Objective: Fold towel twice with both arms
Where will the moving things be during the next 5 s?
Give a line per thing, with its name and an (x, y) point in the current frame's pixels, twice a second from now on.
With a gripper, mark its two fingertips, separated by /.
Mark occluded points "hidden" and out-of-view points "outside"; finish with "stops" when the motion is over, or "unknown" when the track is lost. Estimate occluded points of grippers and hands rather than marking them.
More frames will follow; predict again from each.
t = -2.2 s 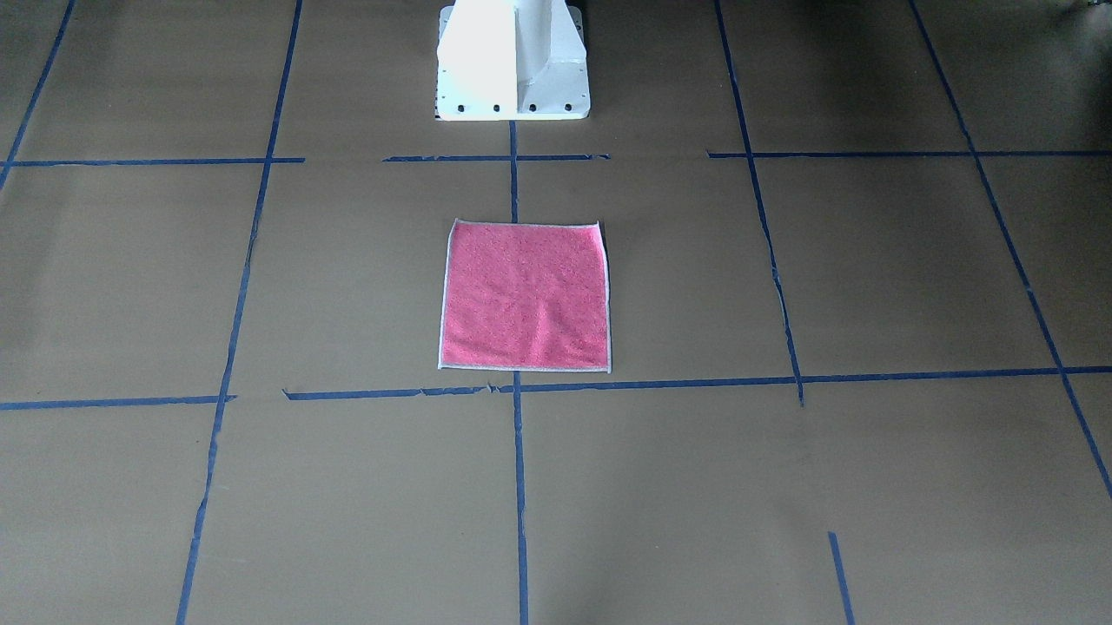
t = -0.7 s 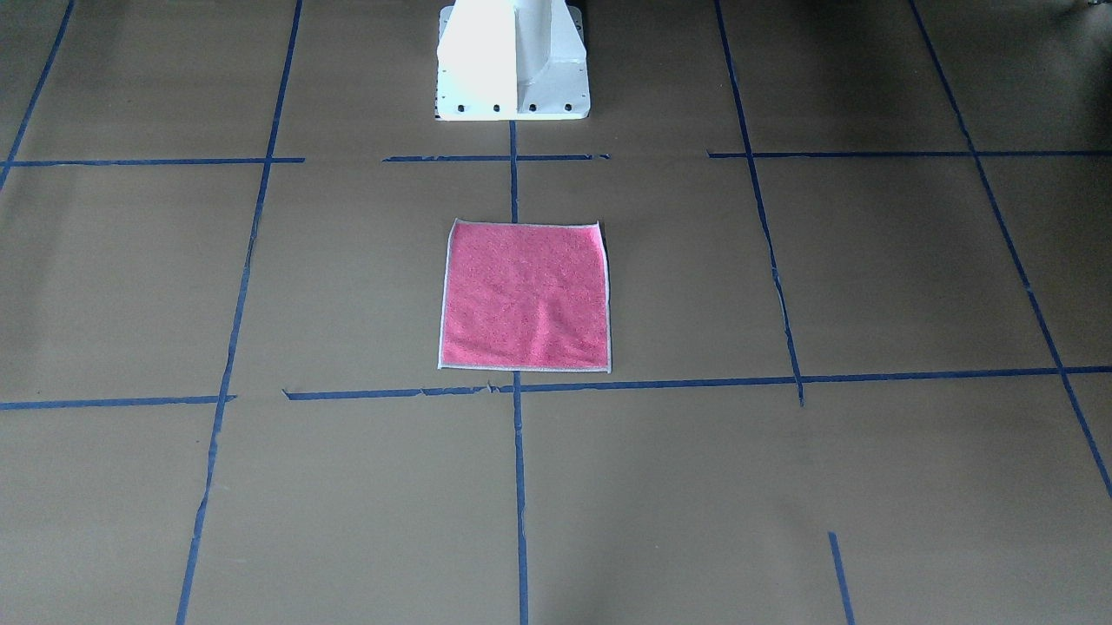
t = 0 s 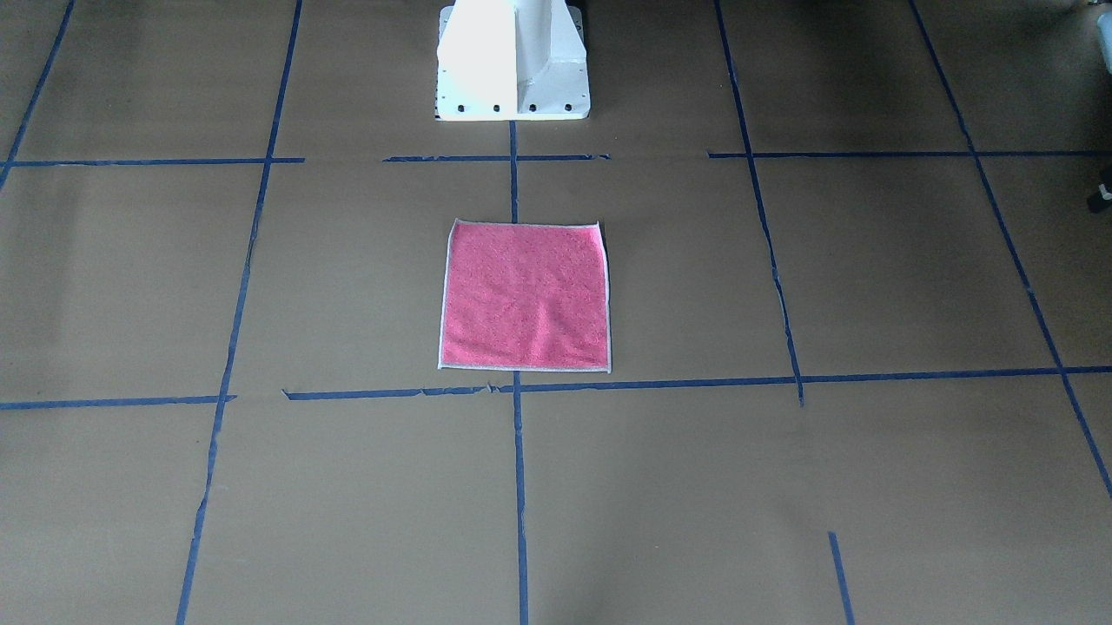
robot's left gripper: outside/(1101, 211) (993, 216)/(929, 211) (799, 210)/(738, 212) (670, 196)/(613, 206) (621, 229)/(572, 242) (606, 239)/(580, 246) (602, 237)/(581, 242) (594, 240)/(593, 240) stops
robot's right gripper: outside outside (191, 299)/(116, 305) (345, 242)/(278, 241) (410, 219)/(349, 217) (418, 216)/(356, 215) (419, 216)/(357, 214) (419, 216)/(357, 215) (429, 217)/(371, 210) (473, 231)/(419, 216) (482, 234)/(432, 215)

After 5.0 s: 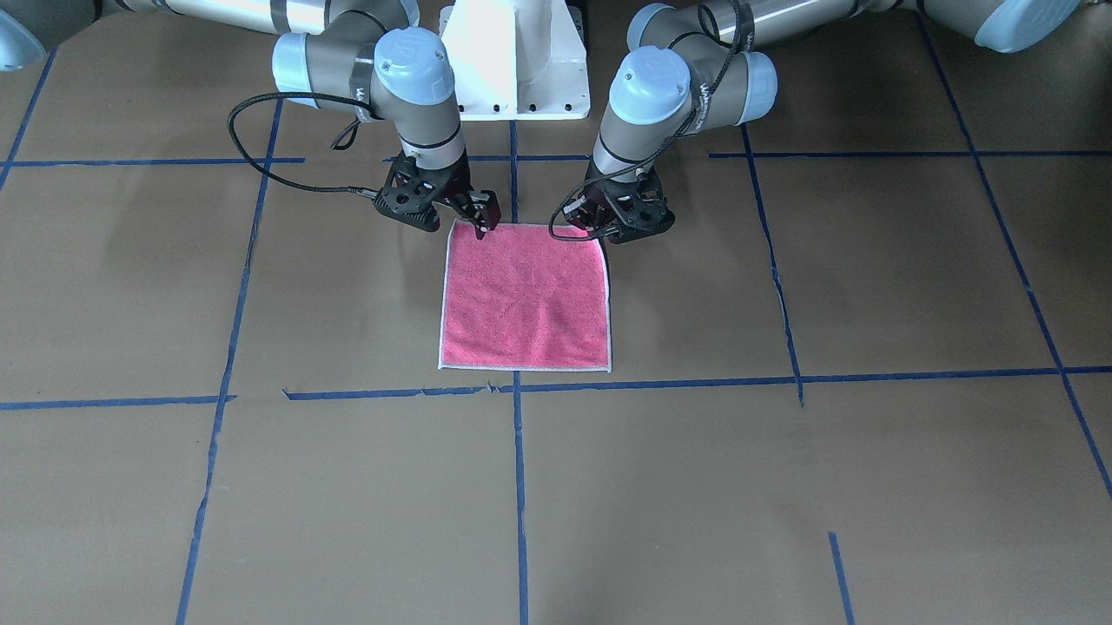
pink and grey towel: (526, 295) (526, 295) (526, 295) (526, 295) (526, 296) (526, 301) (526, 307) (525, 319) (527, 327) (528, 336) (530, 340)
robot's left gripper: (590, 237)/(590, 237) (590, 237)/(590, 237) (592, 238)/(591, 238) (592, 238)/(592, 238) (592, 238)/(591, 238) (590, 238)/(589, 238) (598, 256)/(597, 256) (603, 287)/(602, 287) (615, 336)/(614, 336) (610, 341)/(610, 341) (604, 341)/(604, 341)
robot's right gripper: (481, 234)/(431, 216) (472, 237)/(431, 221) (467, 236)/(438, 224) (467, 234)/(444, 225) (458, 229)/(455, 228) (456, 232)/(456, 232) (442, 254)/(442, 254) (438, 277)/(438, 277) (445, 310)/(445, 310) (449, 327)/(449, 327) (456, 340)/(456, 340)

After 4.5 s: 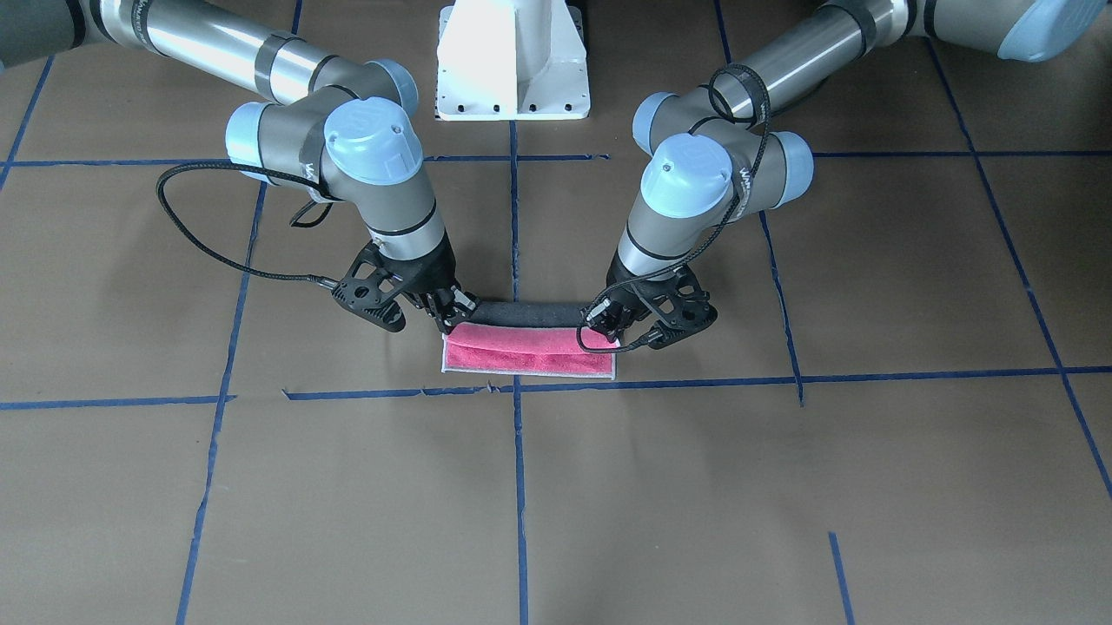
pink and grey towel: (528, 337) (530, 341) (531, 344) (532, 345) (532, 345) (532, 345) (532, 345) (532, 345) (526, 347) (507, 350) (488, 354)
robot's left gripper: (610, 341)/(609, 341) (604, 342)/(603, 342) (624, 380)/(601, 394) (678, 403)/(629, 437) (660, 353)/(615, 384) (626, 319)/(591, 346) (615, 313)/(584, 335) (614, 314)/(591, 331) (609, 317)/(597, 327) (576, 311)/(575, 312) (496, 320)/(495, 320)
robot's right gripper: (450, 328)/(449, 328) (456, 341)/(456, 341) (446, 393)/(433, 385) (439, 441)/(388, 411) (388, 437)/(329, 407) (346, 418)/(281, 392) (332, 418)/(267, 392) (330, 419)/(265, 393) (329, 418)/(265, 392) (324, 418)/(260, 393) (293, 407)/(227, 388)

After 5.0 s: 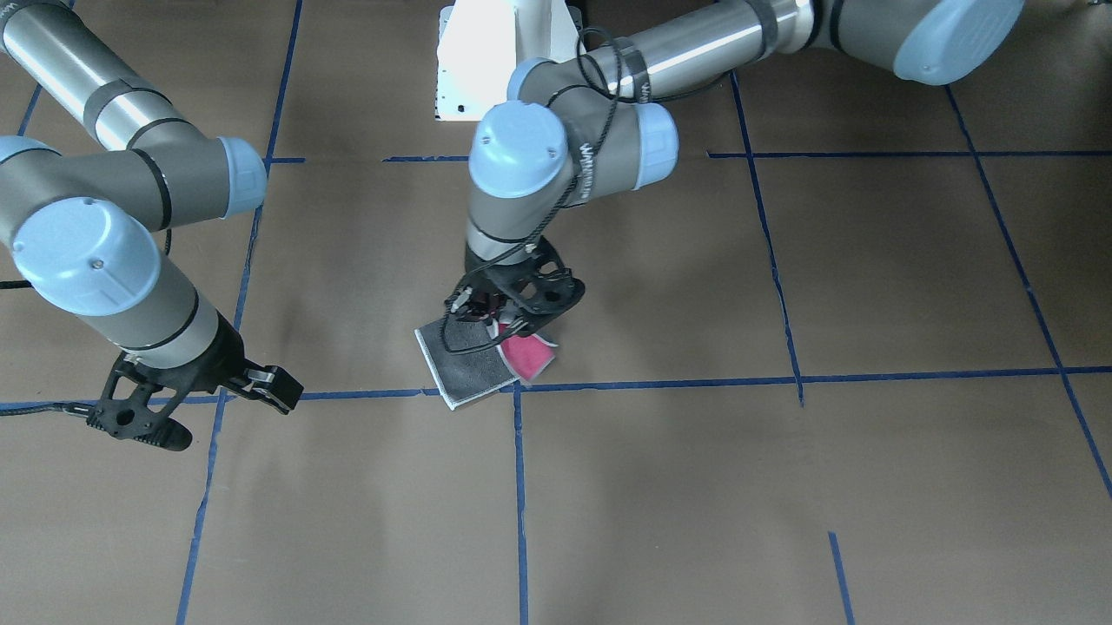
pink and grey towel: (486, 354) (472, 355) (462, 355) stops
robot's left gripper: (490, 321)/(489, 322) (435, 343)/(435, 344) (409, 343)/(391, 351) (427, 341)/(367, 363) (589, 317)/(529, 337) (861, 293)/(790, 299) (1094, 302)/(1028, 302) outside/(1092, 306) outside outside outside
robot's right gripper: (289, 406)/(222, 387) (214, 394)/(143, 383) (178, 393)/(106, 384) (154, 393)/(81, 385) (77, 383)/(1, 380) (13, 381)/outside outside outside outside outside outside

